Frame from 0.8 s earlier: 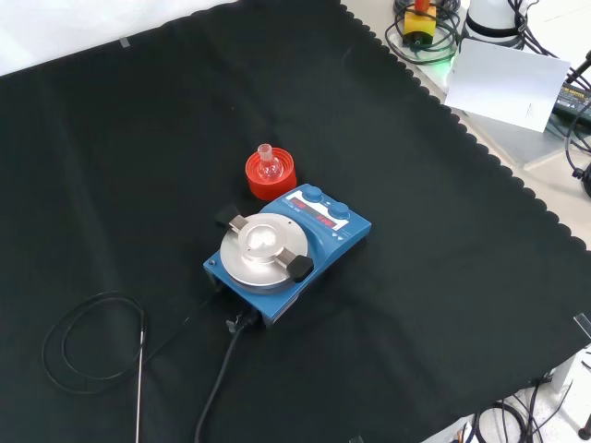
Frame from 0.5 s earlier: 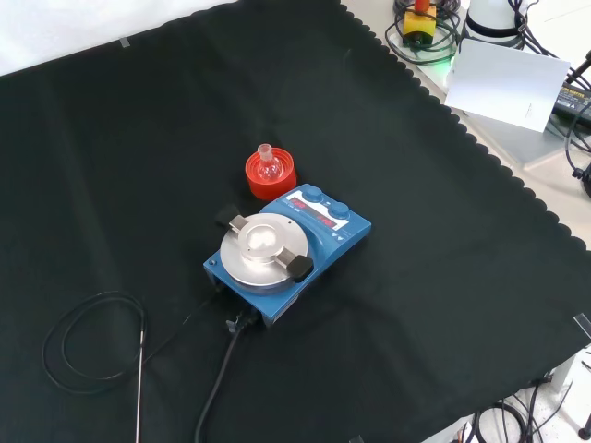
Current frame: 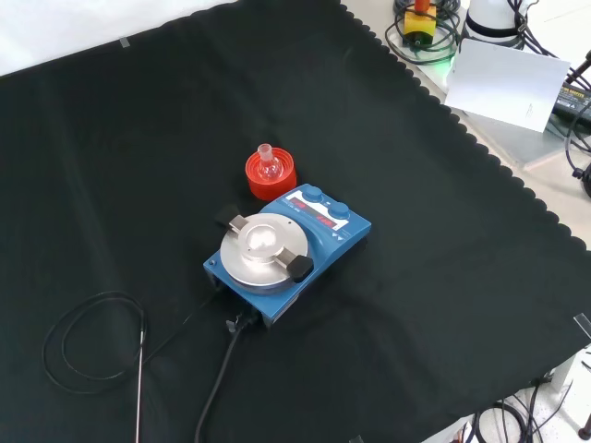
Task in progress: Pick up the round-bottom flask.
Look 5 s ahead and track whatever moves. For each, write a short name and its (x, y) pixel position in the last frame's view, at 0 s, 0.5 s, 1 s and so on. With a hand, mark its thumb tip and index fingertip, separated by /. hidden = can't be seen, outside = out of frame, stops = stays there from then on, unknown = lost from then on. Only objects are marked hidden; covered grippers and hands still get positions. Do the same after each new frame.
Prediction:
white five-fingered robot hand: outside outside outside (286, 51)/(228, 42) (284, 88)/(228, 84) (285, 118)/(231, 117) (287, 138)/(234, 139) (285, 149)/(237, 150) (282, 155)/(242, 156) (279, 160)/(247, 160) (277, 158)/(252, 158)

